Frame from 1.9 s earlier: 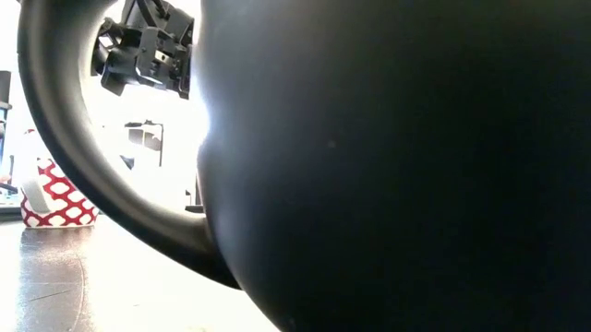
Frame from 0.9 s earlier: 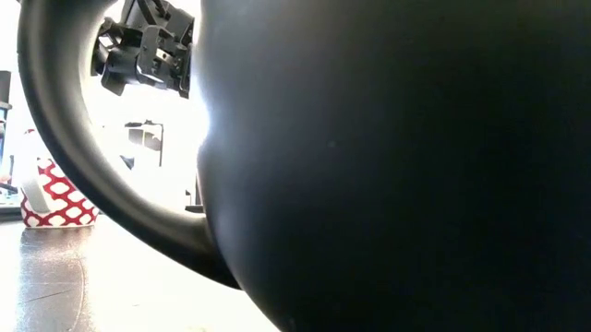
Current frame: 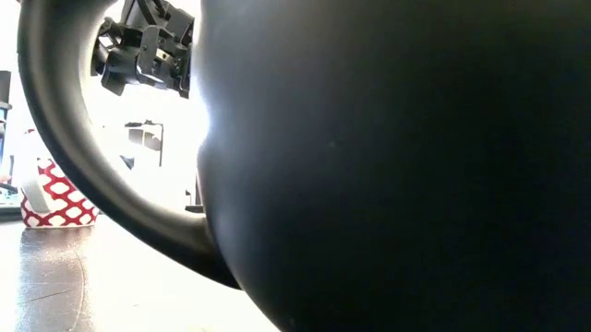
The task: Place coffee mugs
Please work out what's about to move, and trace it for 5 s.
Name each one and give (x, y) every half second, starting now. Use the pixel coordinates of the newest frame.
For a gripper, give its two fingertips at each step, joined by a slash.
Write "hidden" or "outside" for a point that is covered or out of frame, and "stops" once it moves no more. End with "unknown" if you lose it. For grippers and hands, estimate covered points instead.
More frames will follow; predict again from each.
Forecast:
black robot gripper: (150, 46)/(189, 62) (149, 46)/(189, 62) (148, 48)/(189, 64) (149, 49)/(189, 65) (151, 48)/(191, 64) (152, 47)/(191, 63) (154, 48)/(193, 63) (157, 47)/(195, 62) (158, 45)/(196, 60) (192, 57)/(225, 68) (231, 120)/(260, 111)

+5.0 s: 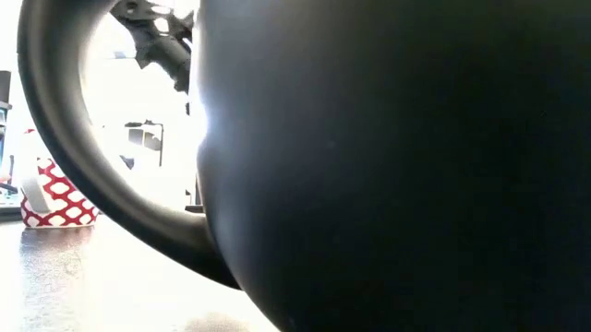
black robot gripper: (231, 120)/(260, 111) (259, 143)/(291, 134) (277, 148)/(309, 138) (288, 148)/(320, 138) (299, 148)/(331, 138) (309, 148)/(342, 138) (323, 148)/(351, 138) (332, 148)/(356, 138) (332, 148)/(351, 143) (332, 148)/(346, 143) (319, 138)/(332, 134)

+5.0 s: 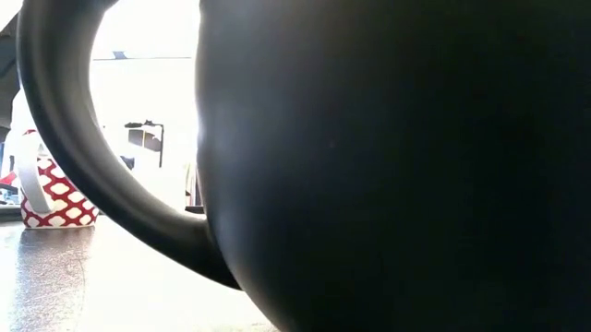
black robot gripper: (319, 138)/(332, 134) (292, 136)/(306, 132) (266, 134)/(279, 130) (246, 141)/(259, 136) (241, 145)/(255, 140) (242, 147)/(256, 143) (247, 150)/(261, 146) (252, 152)/(265, 148) (255, 153)/(269, 149) (259, 154)/(272, 149) (263, 155)/(277, 150)

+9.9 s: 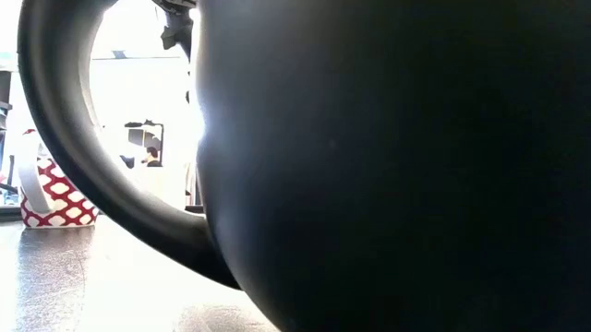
black robot gripper: (258, 159)/(272, 154) (258, 159)/(272, 154) (257, 159)/(271, 155) (256, 160)/(271, 155) (255, 160)/(272, 155) (251, 157)/(274, 152) (248, 154)/(275, 147) (249, 150)/(279, 141) (261, 142)/(290, 133) (268, 136)/(297, 127) (271, 135)/(300, 125)

